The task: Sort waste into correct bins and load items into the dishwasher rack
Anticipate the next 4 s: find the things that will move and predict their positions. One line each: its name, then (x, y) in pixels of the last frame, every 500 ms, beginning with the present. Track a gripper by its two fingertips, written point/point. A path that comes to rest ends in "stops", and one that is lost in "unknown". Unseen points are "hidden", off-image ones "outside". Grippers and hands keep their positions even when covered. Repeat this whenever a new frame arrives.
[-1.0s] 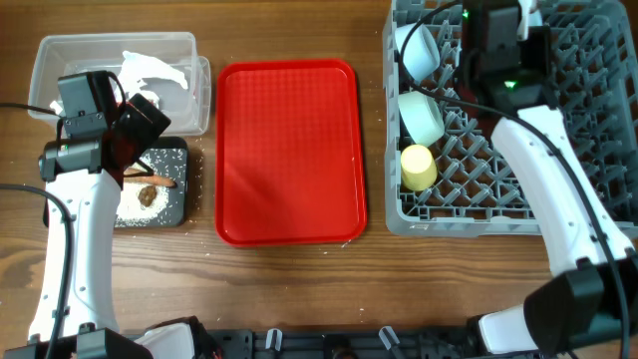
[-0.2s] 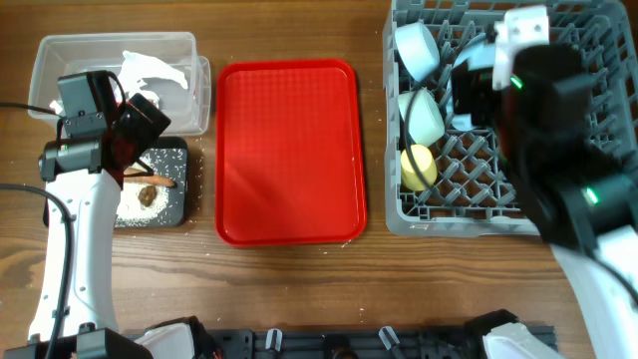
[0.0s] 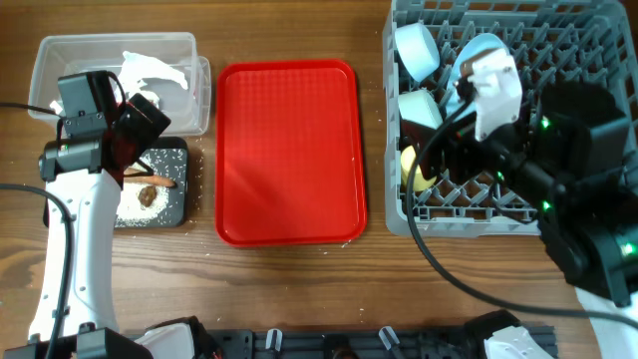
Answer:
robot's left gripper: (116, 154)/(153, 116) (116, 154)/(153, 116) (116, 154)/(153, 116) (116, 154)/(153, 116) (109, 153)/(148, 114) (144, 181)/(199, 176) (150, 191)/(204, 188) (155, 190)/(208, 187) (157, 191)/(210, 188)
robot's right gripper: (405, 122)/(464, 88) (481, 133)/(549, 130) (460, 175)/(510, 177) (457, 181)/(504, 183) stops

